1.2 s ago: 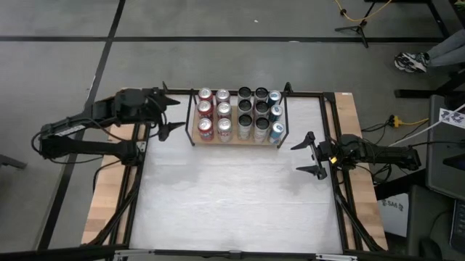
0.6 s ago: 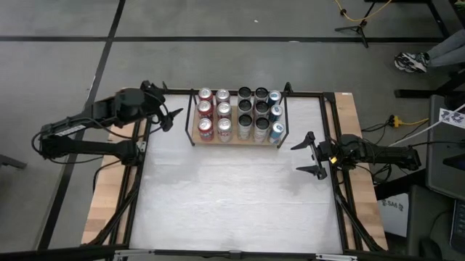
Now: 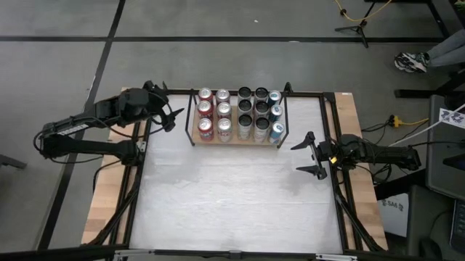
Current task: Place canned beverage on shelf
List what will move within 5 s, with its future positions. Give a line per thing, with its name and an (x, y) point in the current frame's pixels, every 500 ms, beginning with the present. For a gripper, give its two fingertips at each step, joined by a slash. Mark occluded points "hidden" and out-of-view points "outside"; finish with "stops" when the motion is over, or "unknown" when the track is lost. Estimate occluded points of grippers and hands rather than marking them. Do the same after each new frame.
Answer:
robot's left gripper: (175, 92)/(184, 108) (171, 100)/(174, 107) (171, 115)/(171, 115) (168, 121)/(168, 121) (171, 126)/(171, 126) (178, 130)/(178, 130) (183, 138)/(183, 138) (185, 141)/(185, 141) stops

